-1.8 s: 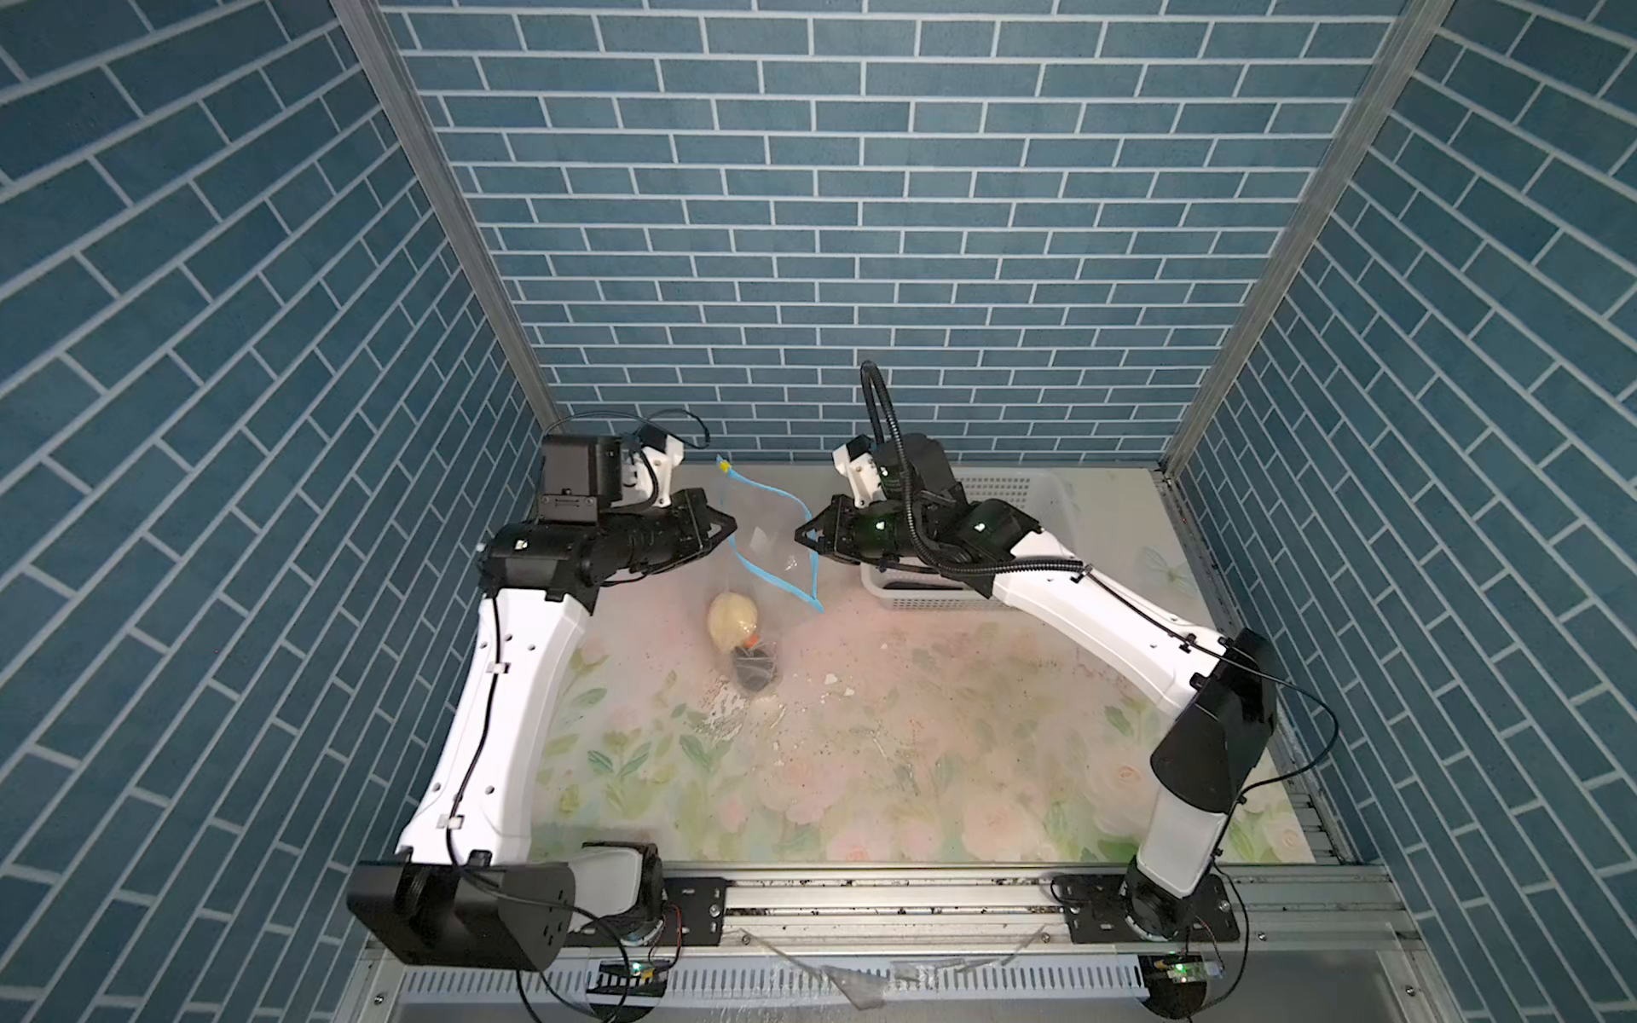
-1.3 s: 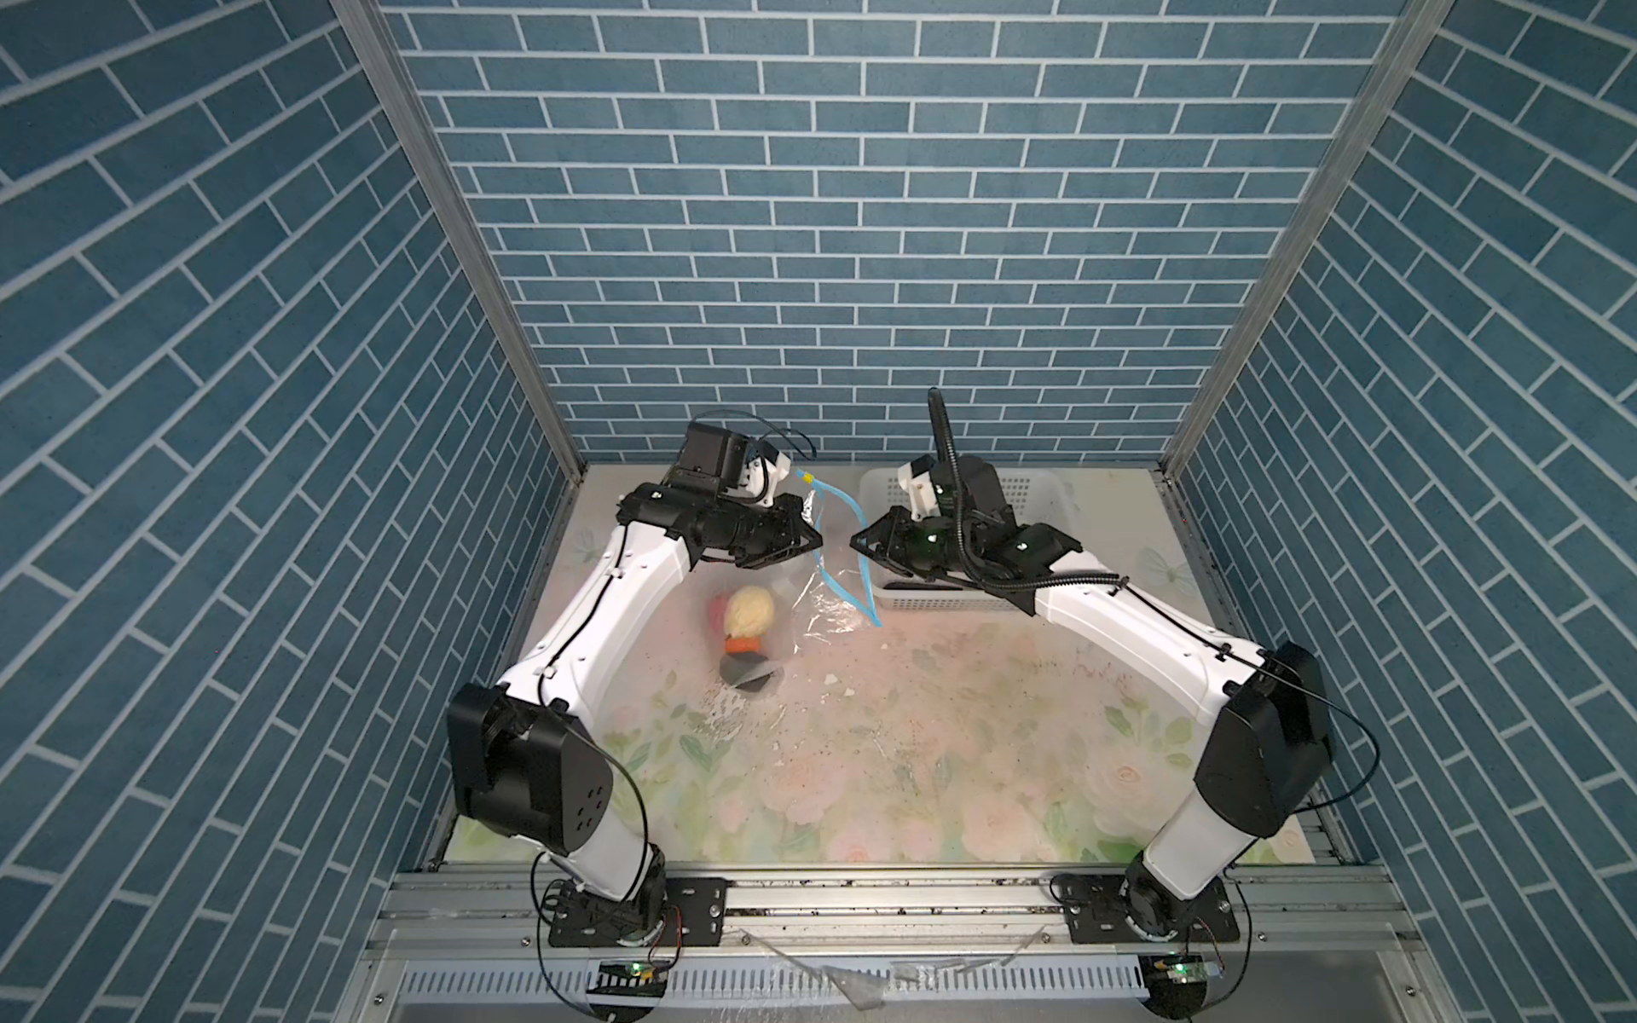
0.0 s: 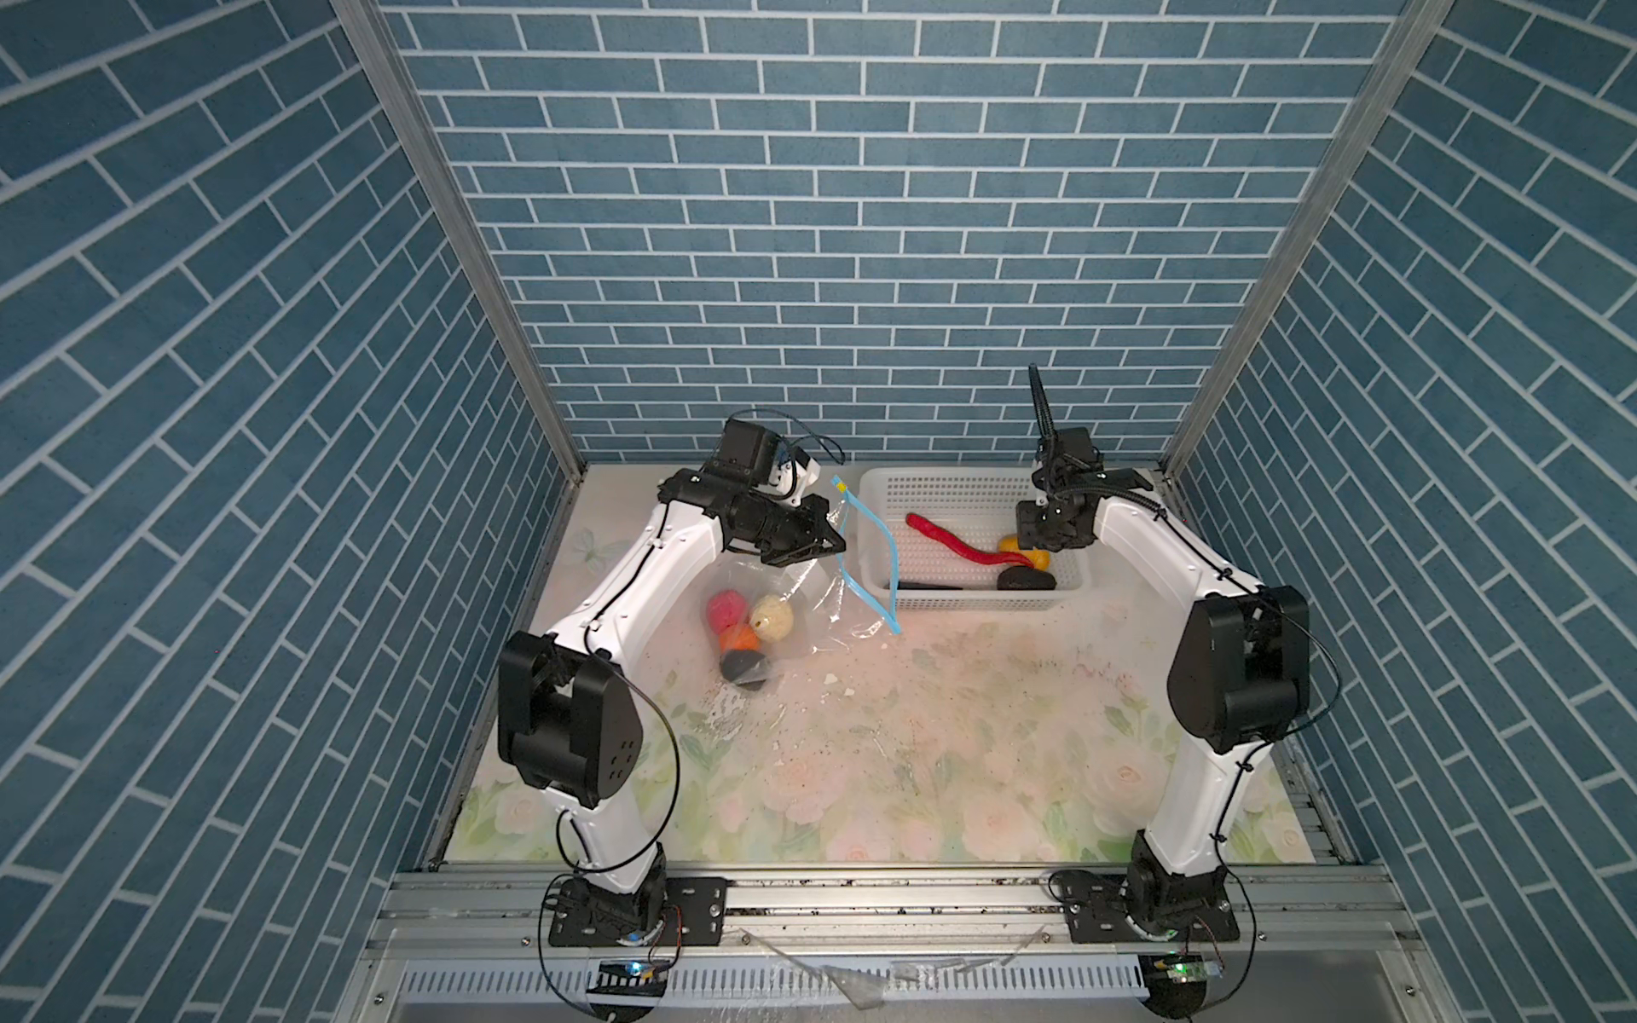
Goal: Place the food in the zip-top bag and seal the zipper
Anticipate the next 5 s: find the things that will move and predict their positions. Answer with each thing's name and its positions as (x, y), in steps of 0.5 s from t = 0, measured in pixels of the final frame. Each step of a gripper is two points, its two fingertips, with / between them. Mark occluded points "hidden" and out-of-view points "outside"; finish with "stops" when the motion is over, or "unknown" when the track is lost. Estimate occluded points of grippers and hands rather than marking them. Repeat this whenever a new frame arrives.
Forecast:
yellow-orange fruit: (1023, 552) (1023, 552) (1026, 554) (1027, 547) (1018, 531) (996, 520) (952, 522) (899, 532) (862, 545) (854, 556) (856, 560)
robot's right gripper: (1022, 535)/(1052, 535) (1028, 544)/(1055, 541) (1009, 552)/(1050, 546) (1005, 551)/(1040, 546) (1002, 546)/(1029, 544) (987, 523)/(1013, 526) (945, 529)/(972, 530) (895, 556)/(919, 551) (857, 567)/(878, 561) (839, 574)/(860, 568) (850, 580)/(875, 573)

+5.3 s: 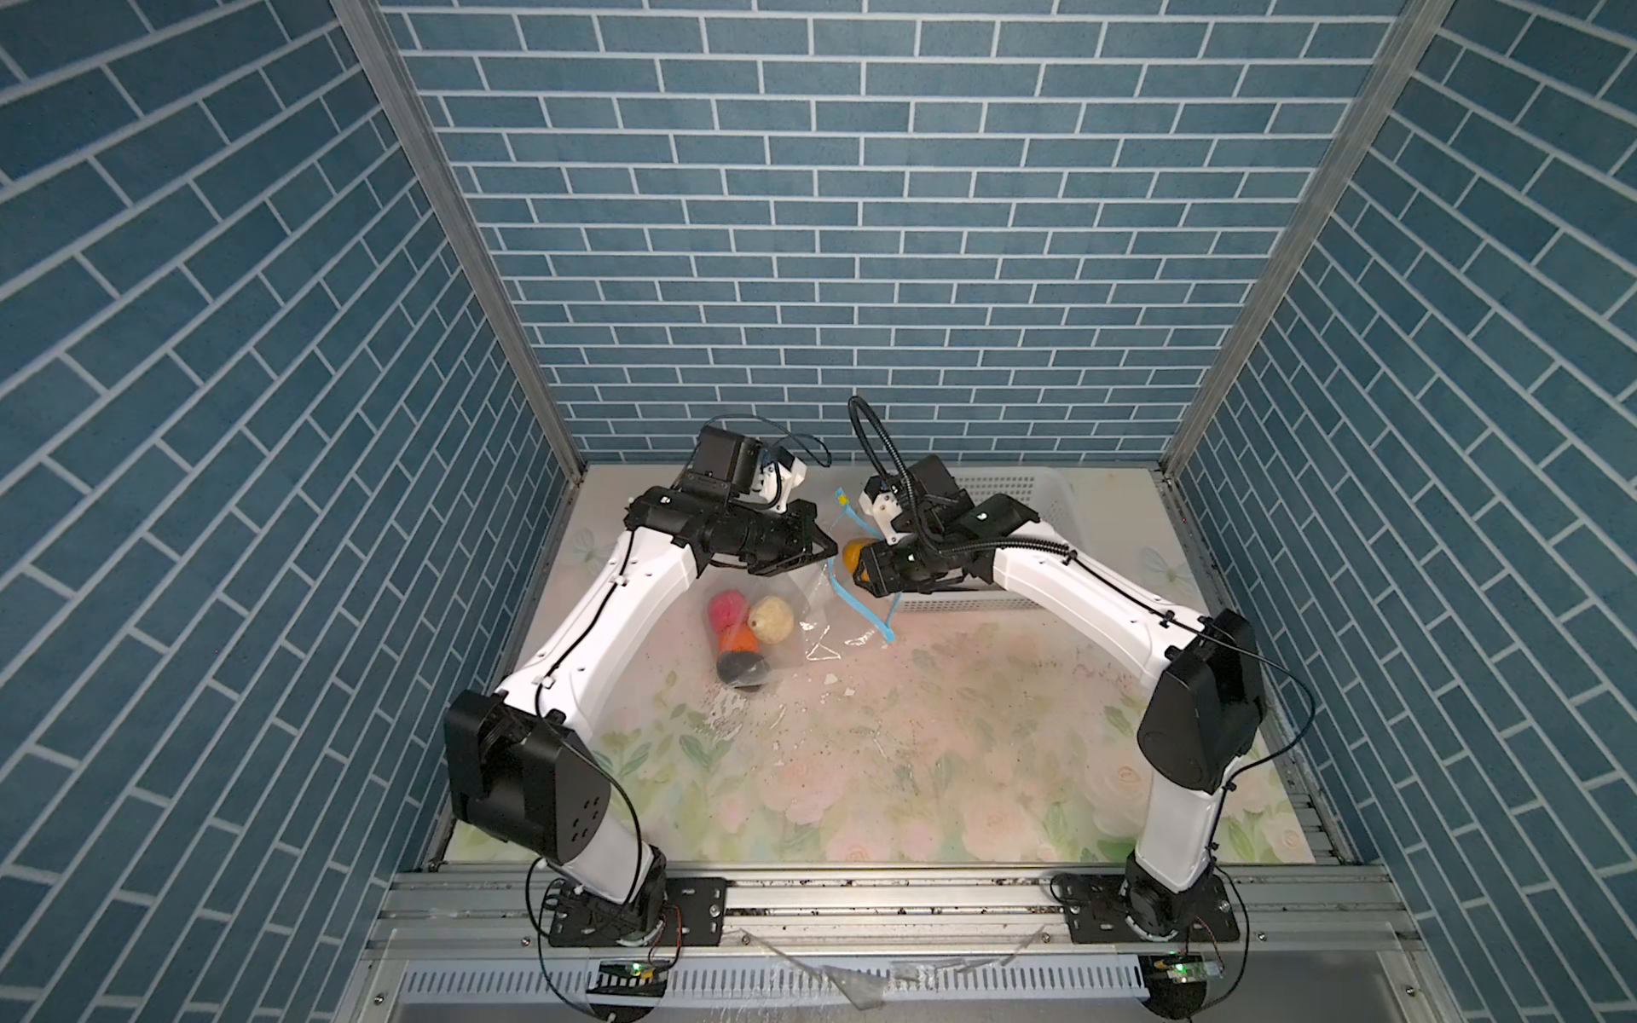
yellow-orange fruit: (859, 560) (825, 610) (801, 635) stops
long red chili pepper: hidden hidden hidden (952, 547) (952, 547) (952, 547) (952, 546) (954, 538) (958, 526) (976, 505) (993, 507)
robot's right gripper: (856, 580)/(883, 572) (850, 582)/(887, 571) (850, 582)/(887, 571) (893, 550)/(932, 537) (990, 534)/(1022, 529) (987, 555)/(1009, 552) (974, 562)/(989, 560) (976, 562)/(984, 562) (977, 553)/(981, 552) (996, 527)/(999, 527) (1021, 534)/(1024, 533)

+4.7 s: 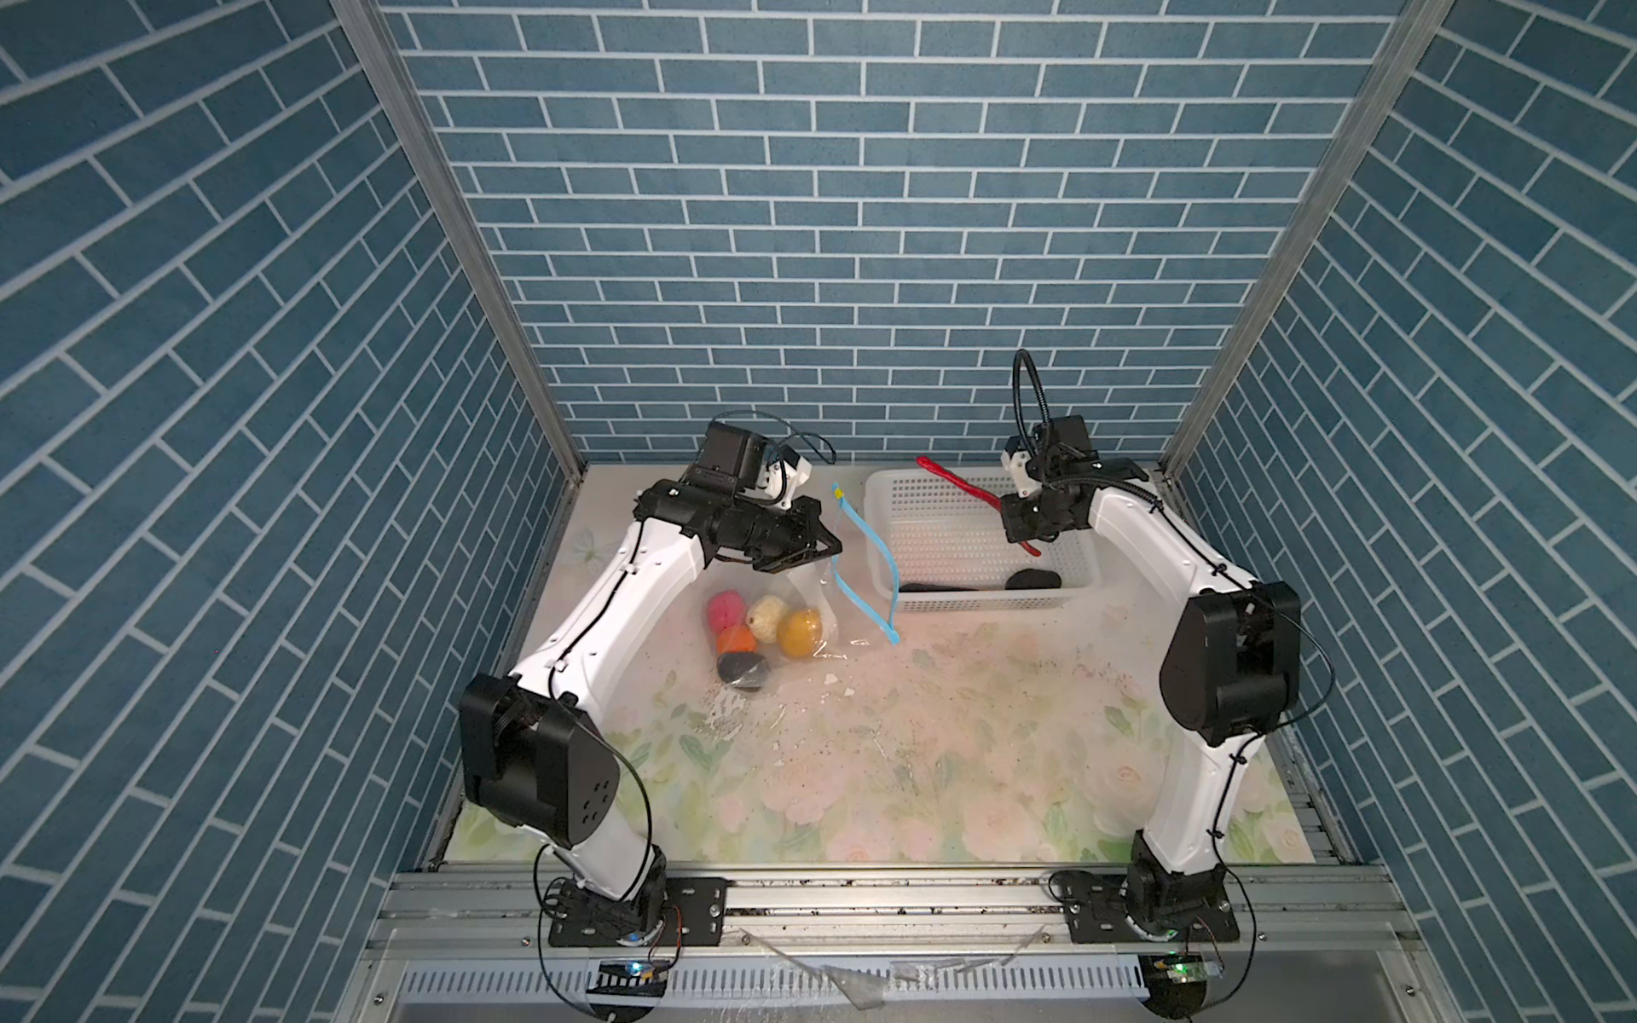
long red chili pepper: (982, 499) (989, 520) (961, 569) (942, 583) (921, 570) (912, 571) (907, 577) (899, 579) (890, 560) (864, 568) (846, 580)
robot's right gripper: (1007, 526)/(1009, 526) (1025, 542)/(1029, 542) (1003, 593)/(1006, 592) (981, 602)/(983, 600) (954, 589)/(957, 588) (945, 591)/(950, 587) (938, 591)/(946, 586) (934, 590)/(940, 586) (920, 572)/(925, 569) (892, 579)/(898, 576) (875, 574)/(879, 572)

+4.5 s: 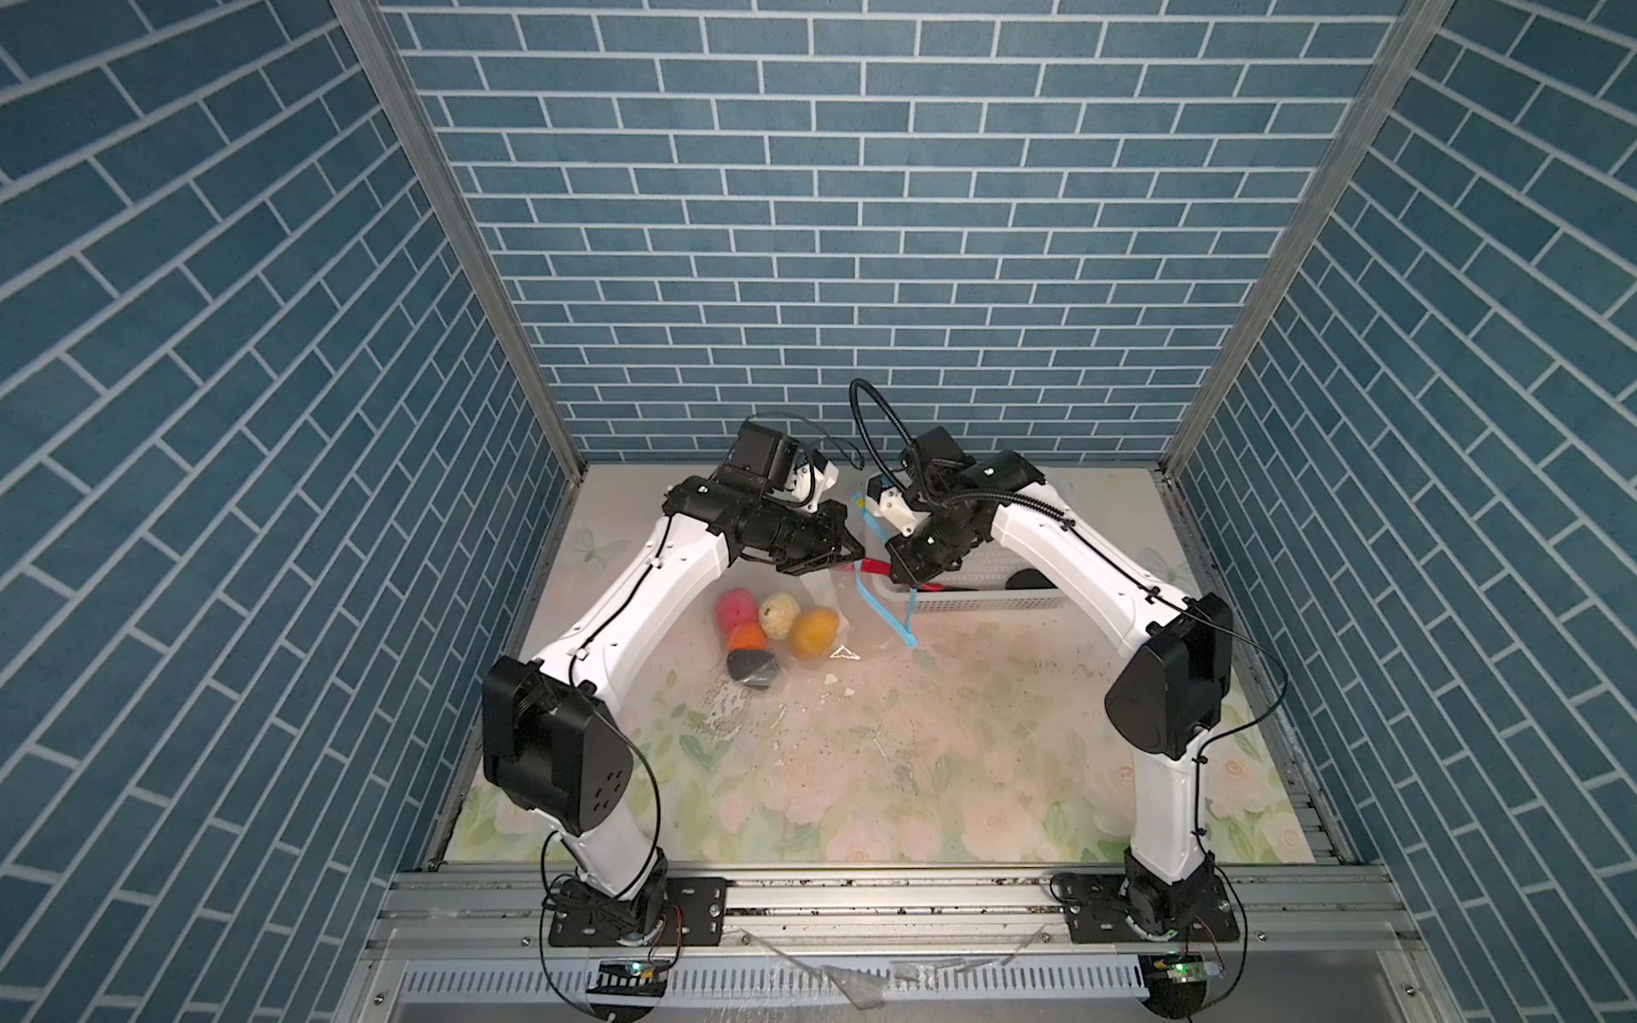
long red chili pepper: (864, 568) (846, 580) (828, 592) (813, 601) stops
robot's right gripper: (892, 579)/(898, 576) (875, 574)/(879, 572) (850, 564)/(854, 563) (844, 561)/(852, 559) (864, 552)/(877, 548) (970, 533)/(995, 527) (1008, 568)/(1045, 561) (1018, 573)/(1061, 566) (1008, 587)/(1059, 581) (992, 592)/(1034, 593) (989, 580)/(1022, 581)

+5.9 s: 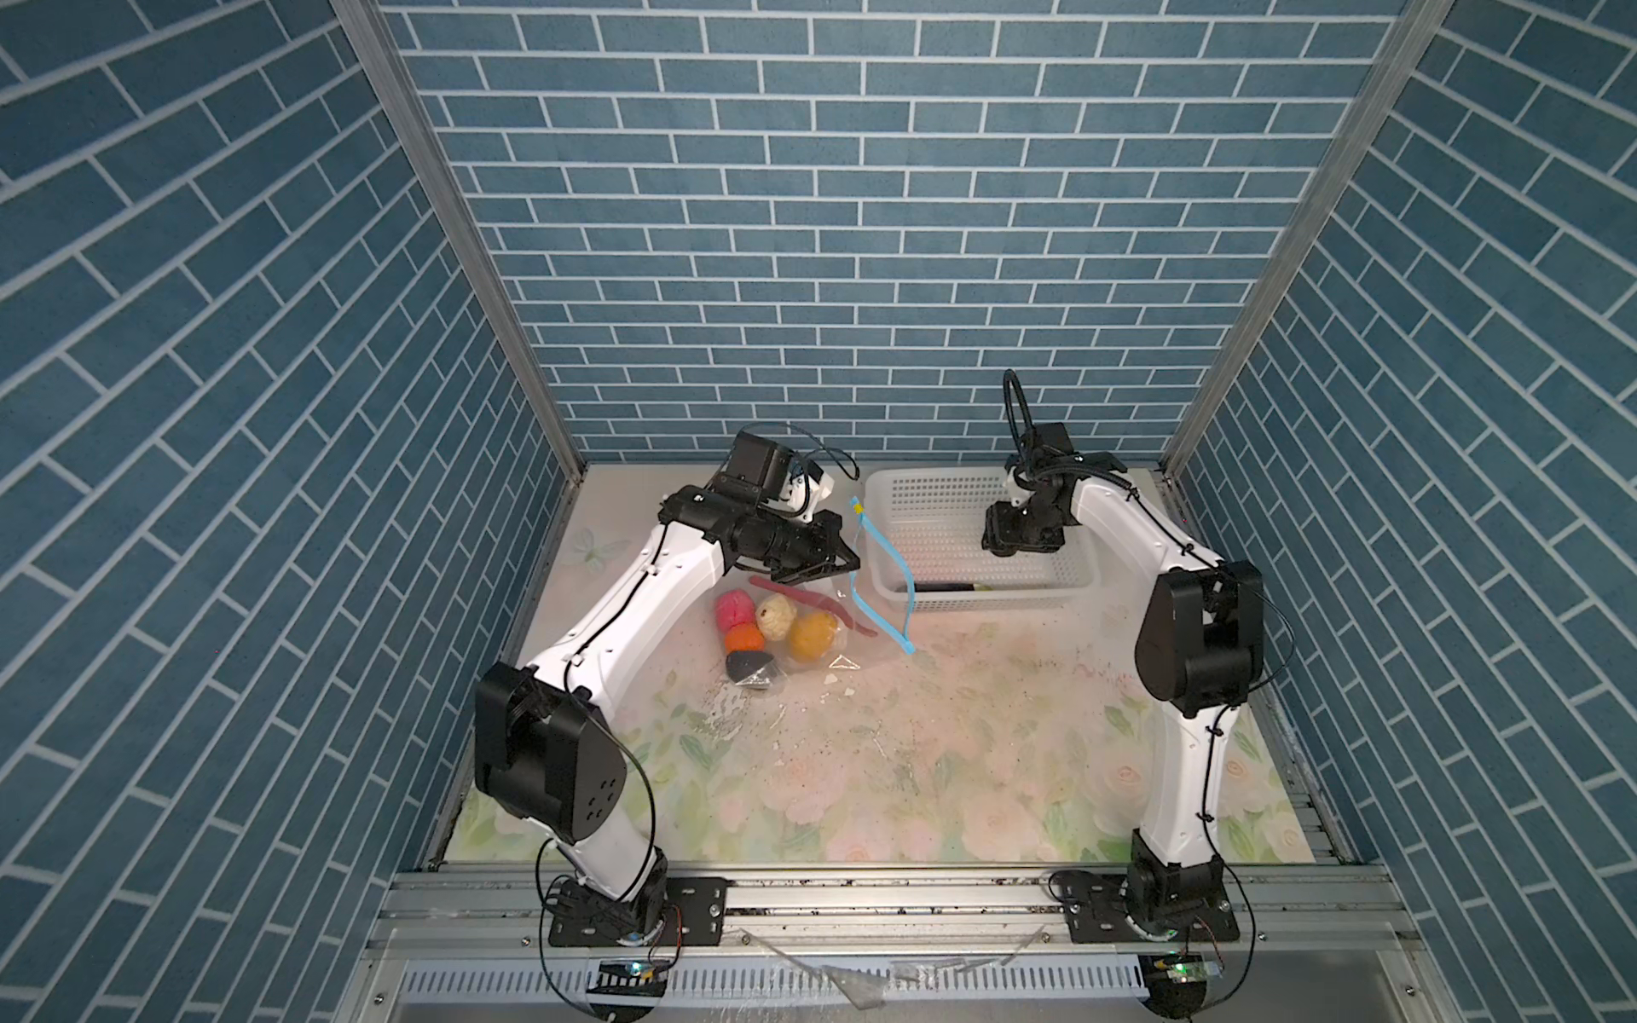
dark avocado: (1003, 537) (987, 529) (976, 533) (960, 548) (949, 552) (931, 554) (911, 564) (900, 577) (896, 587) (893, 596) (891, 603)
robot's right gripper: (984, 545)/(1016, 547) (968, 539)/(999, 539) (957, 540)/(986, 537) (941, 564)/(968, 558) (931, 569)/(959, 561) (923, 570)/(950, 560) (901, 584)/(925, 568) (884, 607)/(906, 592) stops

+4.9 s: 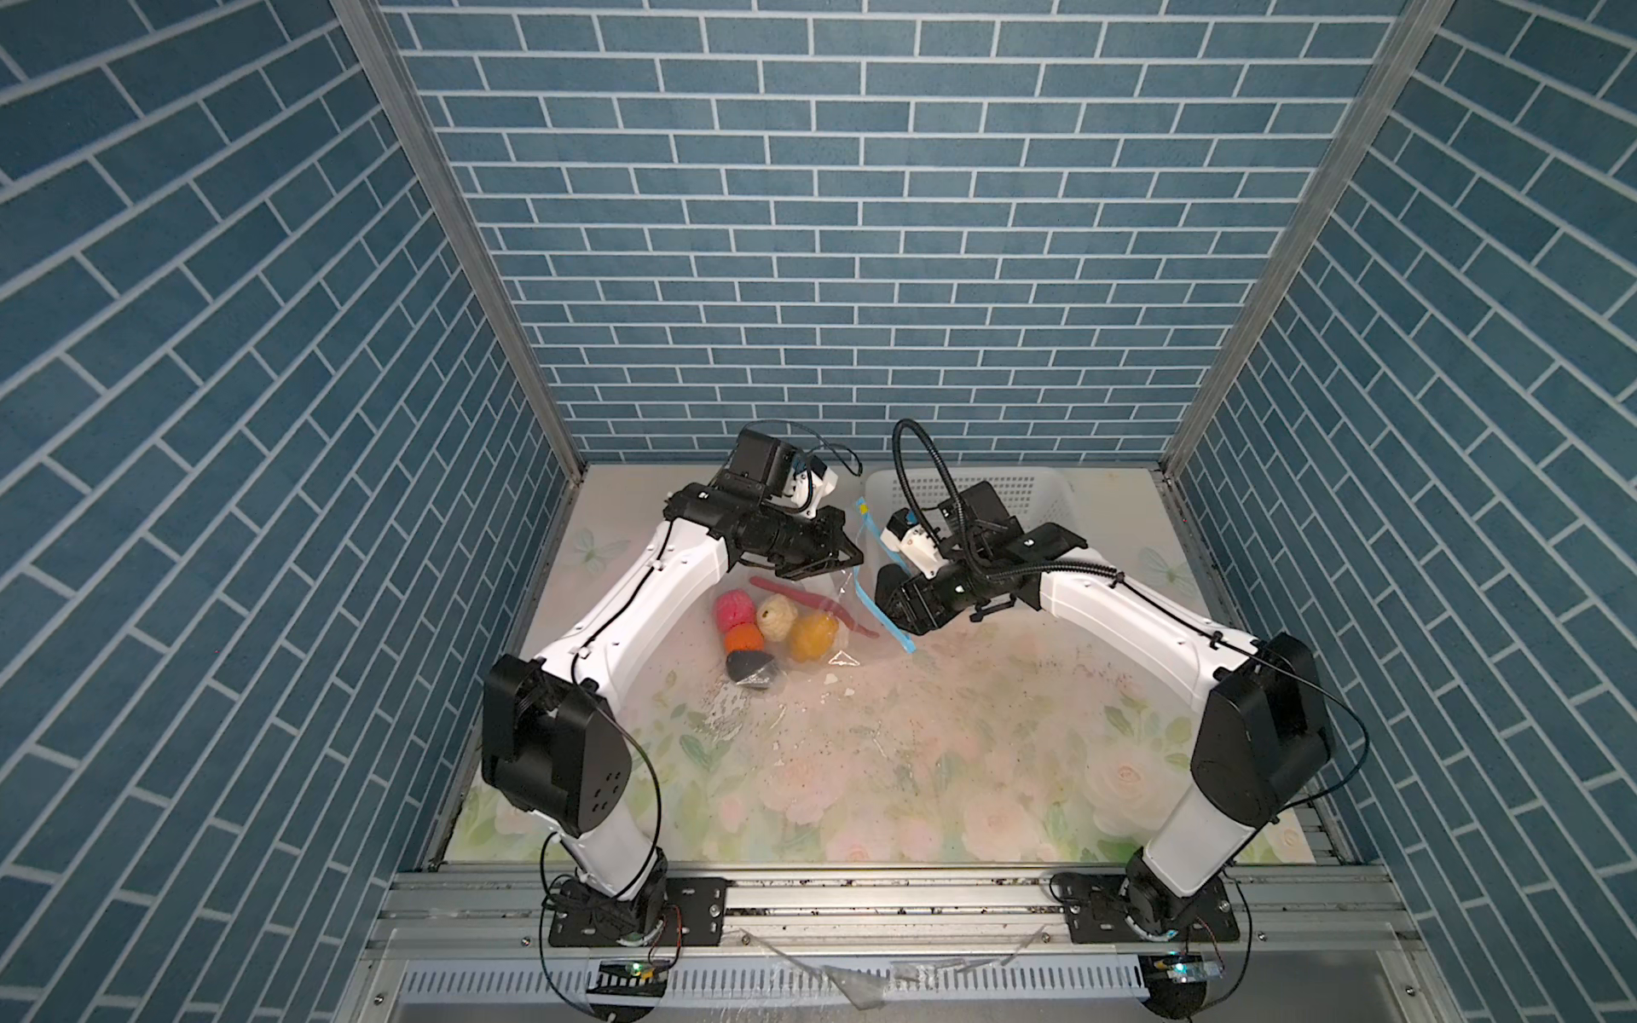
dark avocado: (895, 598) (872, 621) stops
slender dark eggplant: hidden hidden hidden (946, 586) (946, 586) (946, 586) (946, 588) (946, 586) (965, 565) (972, 560) (978, 556)
robot's right gripper: (882, 620)/(907, 603) (882, 620)/(911, 601) (887, 620)/(914, 602) (938, 573)/(965, 559) (944, 553)/(964, 544) (945, 582)/(962, 572) (944, 595)/(962, 583) (946, 595)/(969, 577) (956, 579)/(980, 559) (952, 559)/(980, 541) (948, 544)/(967, 534)

